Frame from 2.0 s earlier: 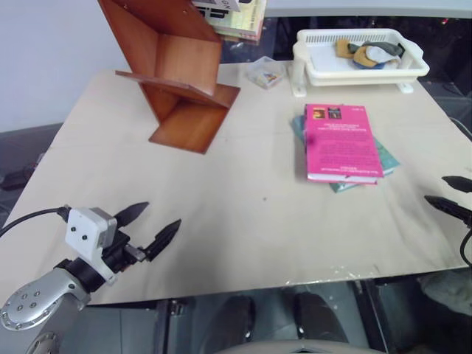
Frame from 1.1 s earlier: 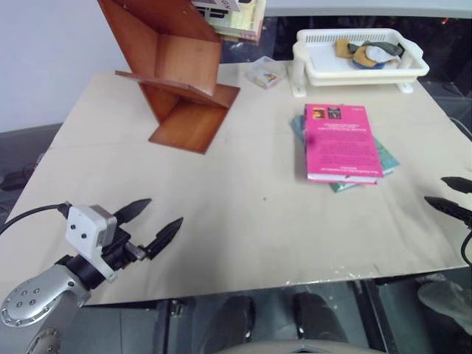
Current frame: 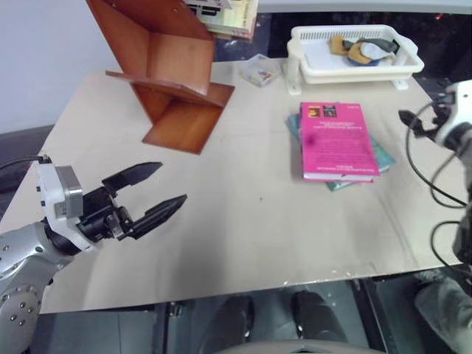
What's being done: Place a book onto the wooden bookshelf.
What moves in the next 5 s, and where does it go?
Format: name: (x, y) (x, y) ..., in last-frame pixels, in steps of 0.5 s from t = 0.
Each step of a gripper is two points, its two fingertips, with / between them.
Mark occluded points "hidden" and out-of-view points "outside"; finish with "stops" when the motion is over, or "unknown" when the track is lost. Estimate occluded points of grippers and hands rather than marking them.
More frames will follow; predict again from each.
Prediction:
pink hardcover book: (339, 140) (337, 140) (331, 139) (324, 140) (317, 141) (307, 152) (294, 171) (290, 180) (288, 189) (286, 190) (292, 190)
teal paperback book: (341, 144) (340, 143) (336, 143) (333, 143) (329, 144) (318, 152) (303, 164) (299, 173) (300, 182) (300, 185) (306, 186)
left gripper: (162, 163)/(187, 195) (169, 165)/(192, 198) (170, 165)/(193, 198) (170, 164)/(194, 196) (171, 163)/(195, 194) (173, 164)/(196, 195) (173, 164)/(196, 195) (174, 169)/(197, 198) (180, 176)/(202, 205) (182, 175)/(205, 206) (192, 181)/(211, 213)
right gripper: (414, 112)/(399, 111) (383, 128)/(375, 120) (368, 139)/(364, 126) (361, 139)/(357, 127) (354, 139)/(350, 128) (342, 142)/(338, 132) (327, 149)/(323, 138) (324, 155)/(319, 144) (326, 165)/(322, 155) (346, 151)/(342, 143) (401, 159)/(387, 167)

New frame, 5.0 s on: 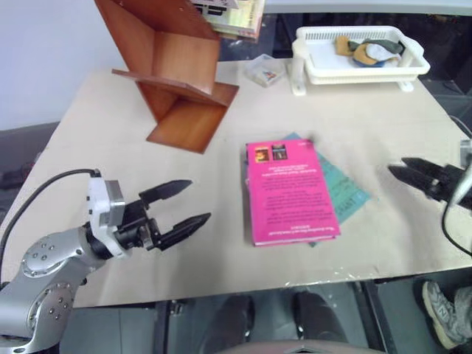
pink hardcover book: (292, 190) (292, 190) (292, 190) (294, 190) (296, 190) (297, 191) (297, 193) (292, 197) (294, 198) (301, 199) (305, 199)
left gripper: (192, 181)/(211, 213) (226, 175)/(245, 182) (263, 173)/(257, 181) (263, 176)/(258, 183) (261, 175)/(258, 182) (261, 176)/(259, 184) (262, 178)/(259, 186) (252, 183)/(250, 192) (254, 180)/(251, 192) (264, 182)/(260, 192) (272, 183)/(267, 192)
right gripper: (401, 159)/(387, 167) (417, 190)/(413, 219) (406, 183)/(405, 218) (404, 182)/(402, 216) (401, 181)/(399, 215) (397, 182)/(395, 215) (395, 182)/(391, 215) (392, 184)/(391, 219) (388, 185)/(392, 220) stops

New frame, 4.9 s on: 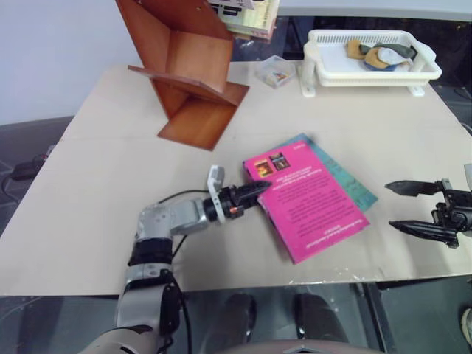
pink hardcover book: (305, 200) (305, 198) (294, 179) (285, 128) (308, 63) (268, 55) (227, 46) (200, 40) (180, 42) (165, 53) (157, 58)
teal paperback book: (312, 186) (312, 186) (312, 186) (312, 186) (314, 187) (310, 186) (306, 185) (302, 183) (302, 183) (302, 183) (297, 182)
left gripper: (272, 183)/(267, 192) (271, 184)/(268, 191) (258, 171)/(256, 179) (261, 128)/(253, 128) (281, 84)/(268, 72) (250, 64)/(240, 64) (219, 43)/(212, 55) (199, 30)/(193, 49) (179, 31)/(174, 50) (165, 41)/(160, 60) (159, 47)/(154, 65)
right gripper: (385, 185)/(389, 222) (386, 184)/(389, 221) (384, 179)/(388, 215) (395, 156)/(399, 191) (412, 137)/(412, 167) (407, 130)/(406, 156) (402, 122)/(401, 146) (402, 106)/(404, 129) (412, 93)/(423, 116) stops

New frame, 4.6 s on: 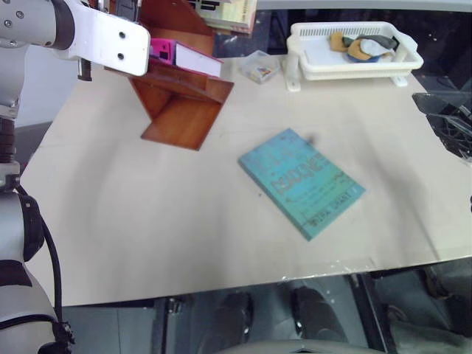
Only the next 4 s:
pink hardcover book: (162, 55) (156, 58) (149, 61) (145, 65) (144, 70) (147, 70) (147, 72) (145, 72) (153, 69)
teal paperback book: (302, 183) (296, 181) (289, 180) (287, 179) (289, 179) (294, 180) (294, 180) (294, 180) (299, 181)
left gripper: (162, 44)/(158, 62) (158, 48)/(153, 66) (153, 51)/(148, 70) (149, 56)/(144, 75) (142, 58)/(137, 83) (128, 49)/(124, 90) (94, 35)/(99, 90) (94, 29)/(120, 80) (147, 146)/(172, 163)
right gripper: (412, 94)/(426, 116) (411, 95)/(424, 117) (409, 96)/(421, 118) (409, 93)/(420, 115) (409, 91)/(419, 114) (409, 92)/(419, 114) (409, 93)/(420, 115) (410, 95)/(420, 117) (415, 130)/(421, 150)

